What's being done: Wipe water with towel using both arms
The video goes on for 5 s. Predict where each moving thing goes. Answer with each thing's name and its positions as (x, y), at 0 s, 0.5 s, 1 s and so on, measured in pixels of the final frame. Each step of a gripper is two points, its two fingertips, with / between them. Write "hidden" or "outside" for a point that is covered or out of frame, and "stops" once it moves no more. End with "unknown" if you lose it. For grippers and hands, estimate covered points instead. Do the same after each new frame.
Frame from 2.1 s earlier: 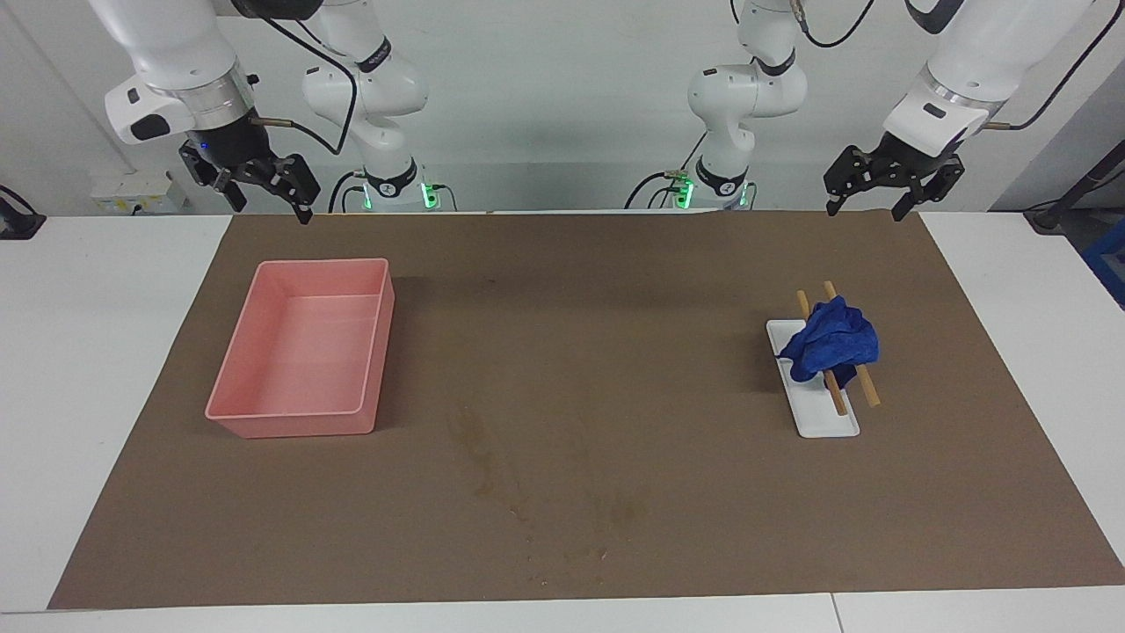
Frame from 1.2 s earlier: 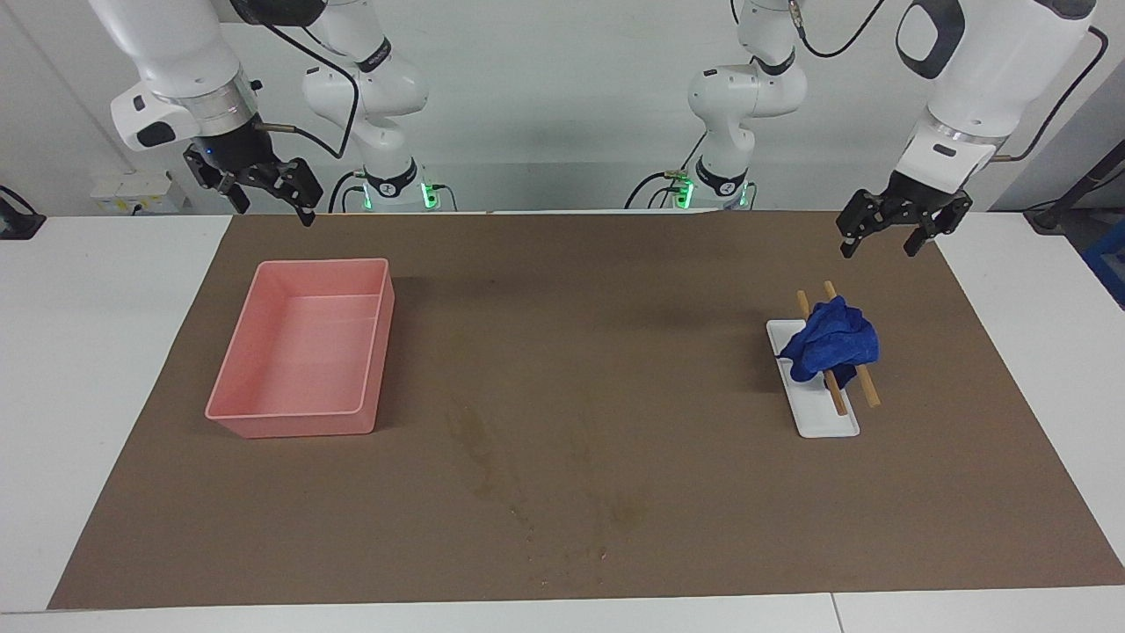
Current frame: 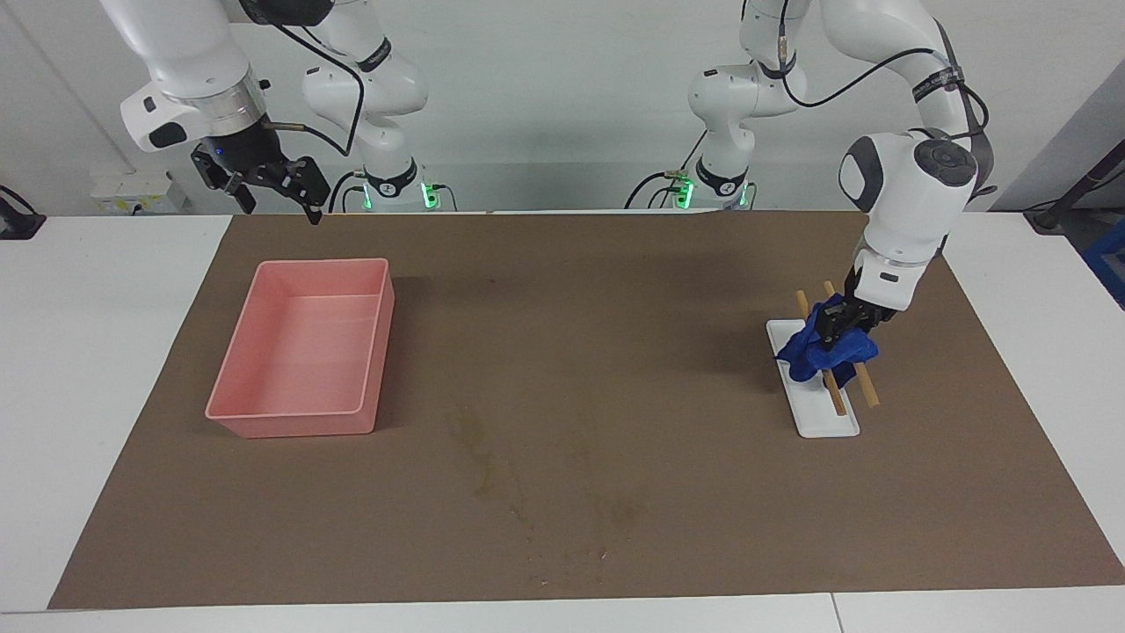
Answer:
blue towel: (828, 343) (833, 333) (812, 313) (745, 305) (690, 296) (646, 286) (598, 276) (573, 268) (564, 245) (565, 230) (564, 230)
robot's left gripper: (829, 349)/(860, 339) (851, 331)/(860, 328) (834, 314)/(840, 310) (760, 304)/(760, 296) (711, 295)/(707, 286) (667, 276)/(664, 267) (618, 271)/(617, 262) (592, 268)/(591, 259) (576, 242)/(577, 233) (585, 226)/(585, 216) (579, 226)/(579, 217)
robot's right gripper: (253, 209)/(315, 219) (253, 208)/(315, 218) (261, 209)/(322, 217) (324, 212)/(384, 208) (428, 228)/(490, 208) (479, 248)/(533, 217) (506, 275)/(545, 233) (528, 256)/(557, 211) (537, 253)/(562, 207) (531, 273)/(557, 226) (529, 279)/(555, 233)

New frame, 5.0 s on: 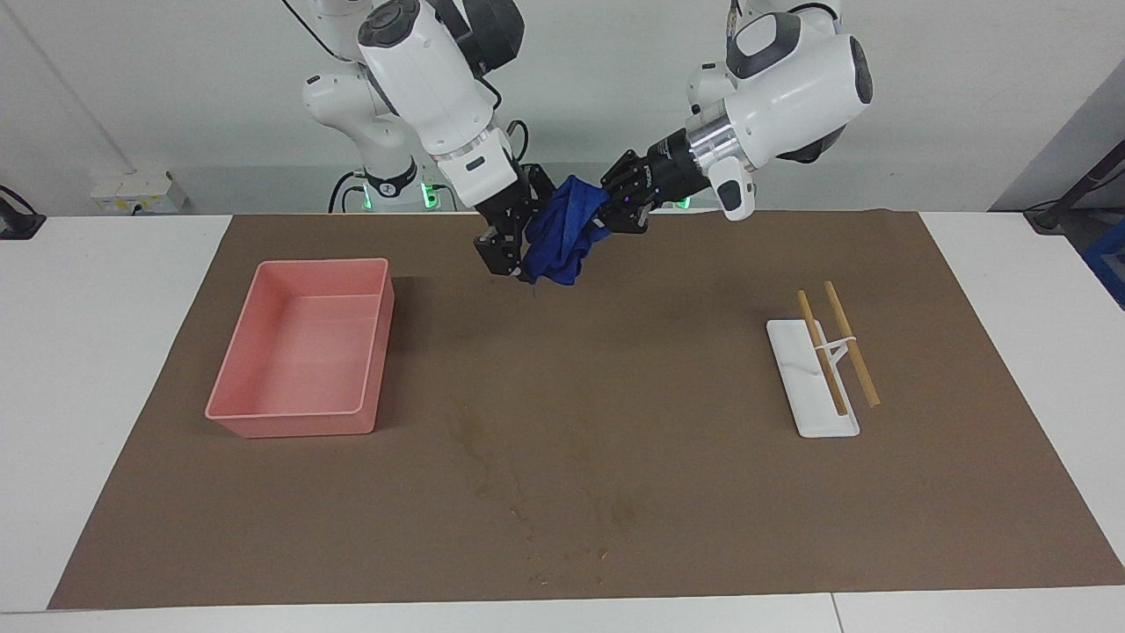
blue towel: (564, 230) (566, 238) (568, 241) (567, 242) (565, 247) (523, 299) (507, 399) (484, 448) (481, 463) (477, 453) (468, 434)
robot's left gripper: (579, 226)/(579, 217) (576, 237)/(576, 228) (575, 237)/(575, 228) (576, 241)/(576, 223) (630, 267)/(627, 226) (754, 302)/(753, 272) (790, 292)/(830, 272) (812, 261)/(869, 254) (805, 244)/(863, 239) (807, 236)/(865, 231) (815, 236)/(872, 231)
robot's right gripper: (529, 279)/(555, 232) (547, 270)/(571, 224) (561, 259)/(569, 244) (562, 258)/(567, 247) (555, 263)/(561, 253) (512, 311)/(520, 300) (503, 414)/(513, 405) (473, 465)/(485, 457) (472, 476)/(482, 468) (472, 459)/(480, 450) (461, 436)/(469, 427)

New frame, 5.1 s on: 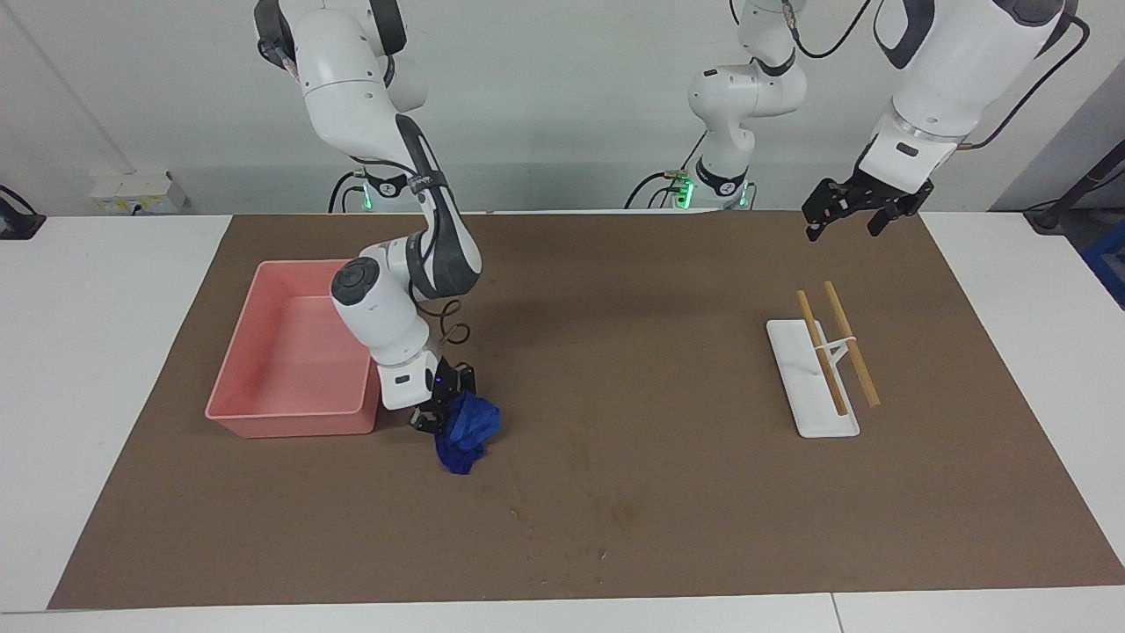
blue towel: (466, 431) (456, 407) (468, 388) (489, 391) (492, 410) (469, 412) (411, 347) (333, 313) (308, 325) (312, 340) (313, 343)
robot's right gripper: (459, 430)/(467, 421) (449, 405)/(456, 396) (467, 386)/(475, 379) (497, 389)/(505, 381) (486, 418)/(495, 411) (481, 427)/(491, 419) (403, 350)/(415, 343) (325, 309)/(338, 306) (295, 310)/(313, 310) (288, 287)/(336, 291) (256, 219)/(316, 230)

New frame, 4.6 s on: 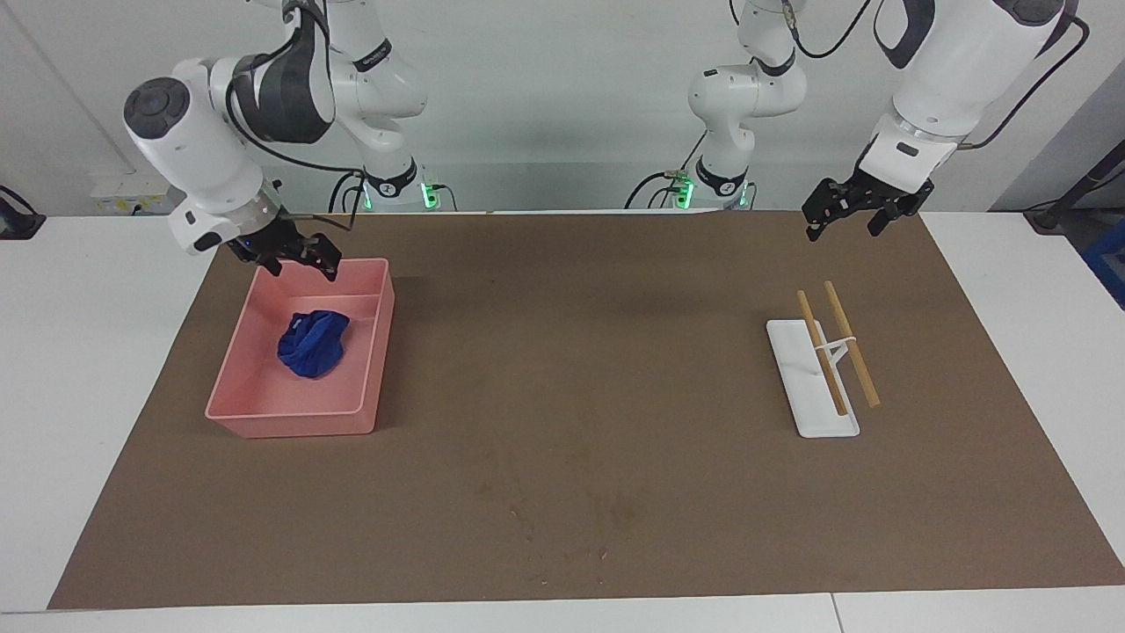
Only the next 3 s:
robot's right gripper: (281, 272)/(332, 277) (248, 212)/(308, 224) (240, 205)/(301, 217) (240, 217)/(300, 230) stops

